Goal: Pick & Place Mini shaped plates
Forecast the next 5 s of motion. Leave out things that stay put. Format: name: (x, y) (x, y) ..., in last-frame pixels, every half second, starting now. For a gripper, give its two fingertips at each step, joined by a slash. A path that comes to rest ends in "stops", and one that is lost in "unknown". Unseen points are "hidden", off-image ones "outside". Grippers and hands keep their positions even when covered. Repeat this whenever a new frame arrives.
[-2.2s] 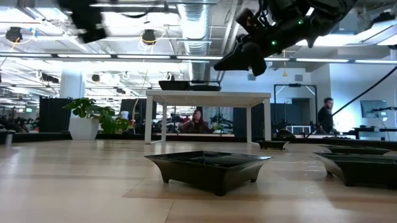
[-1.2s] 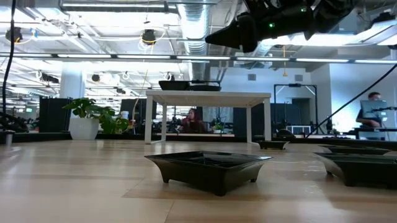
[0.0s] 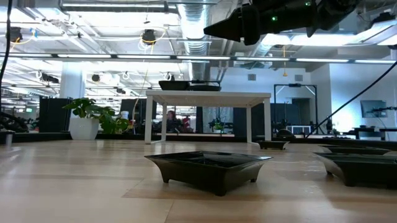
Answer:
black oval mini plate: hidden hidden hidden hidden hidden (57, 104) (82, 96) (91, 79) (89, 70) (94, 68) (100, 72)
robot's left gripper: outside outside outside outside outside outside (98, 99)/(98, 99) (97, 89)/(98, 89) (95, 86)/(95, 86) (97, 88)/(97, 86) (115, 91)/(117, 82)
robot's right gripper: (203, 31)/(204, 30) (203, 28)/(204, 27) (203, 28)/(204, 27) (202, 23)/(203, 22) (202, 22)/(203, 21) outside (211, 11)/(200, 10) (133, 52)/(123, 42) (107, 72)/(101, 64) (108, 71)/(106, 68) (110, 72)/(110, 71)

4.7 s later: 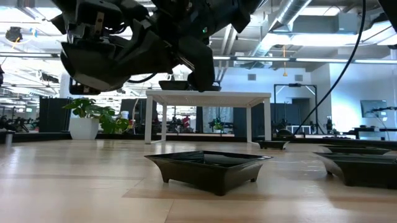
black oval mini plate: (96, 67) (102, 75) (145, 79) (209, 55) (209, 67) (203, 81) (204, 81) (205, 84) stops
robot's left gripper: (103, 91)/(103, 88) (122, 92)/(124, 82) (146, 77)/(145, 71) (146, 28)/(145, 24) (138, 10)/(137, 5) (138, 20)/(136, 16) (140, 15)/(139, 10) (140, 15)/(139, 10) (140, 14)/(139, 9) (142, 10)/(140, 5) (142, 9)/(141, 4)
robot's right gripper: (109, 72)/(109, 72) (112, 74)/(112, 74) (151, 93)/(151, 93) (223, 44)/(223, 44) (208, 65)/(208, 65) (207, 81)/(207, 81) (208, 81)/(208, 81) (210, 84)/(208, 80) (212, 52)/(209, 47) (225, 78)/(225, 78) (215, 80)/(215, 80)

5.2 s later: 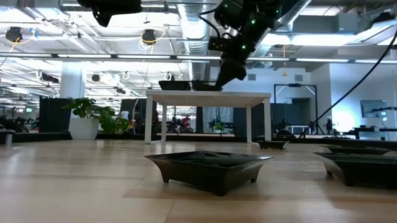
robot's left gripper: (142, 9)/(141, 4) (142, 9)/(141, 4) (142, 14)/(141, 10) (148, 28)/(147, 24) (147, 16)/(146, 11) (150, 9)/(149, 3) (150, 8)/(149, 2) stops
robot's right gripper: (215, 87)/(215, 87) (207, 54)/(207, 54) (263, 26)/(263, 26) (308, 64)/(306, 66) outside outside outside outside outside stops

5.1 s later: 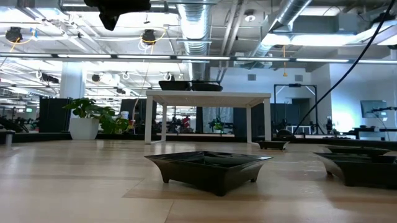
black rounded mini plate: hidden hidden hidden (292, 56) (229, 63) (210, 72) (208, 76) (208, 79) (207, 82) stops
robot's left gripper: (151, 6)/outside (151, 5)/outside outside outside outside outside outside outside outside outside outside
robot's right gripper: outside outside outside (270, 60)/(270, 60) (227, 66)/(227, 66) (215, 76)/(215, 76) (212, 78)/(212, 78) (211, 81)/(211, 81) (209, 81)/(209, 78) (226, 39)/(225, 33) (270, 34)/(270, 36)

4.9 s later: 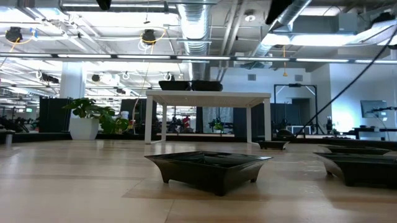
robot's right gripper: (268, 24)/(267, 24) (290, 63)/(280, 68) (249, 107)/(245, 106) (300, 45)/(293, 47) (282, 118)/(280, 110) (275, 145)/(273, 139) (272, 152)/(271, 147) (268, 138)/(268, 138) (270, 141)/(269, 138) (268, 144)/(267, 140) (273, 150)/(272, 147)

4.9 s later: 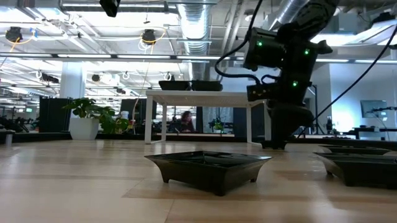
small black footed square plate: (274, 144) (268, 134) (249, 88) (245, 77) (240, 85) (239, 89) (239, 93) stops
robot's right gripper: (273, 150)/(272, 146) (268, 145)/(268, 145) (252, 78)/(252, 77) (246, 79)/(246, 79) (242, 87)/(242, 87) (240, 89)/(239, 88) (241, 84)/(241, 81) (259, 15)/(255, 22) (331, 67)/(319, 73) (377, 133)/(363, 130) (373, 148)/(362, 143)

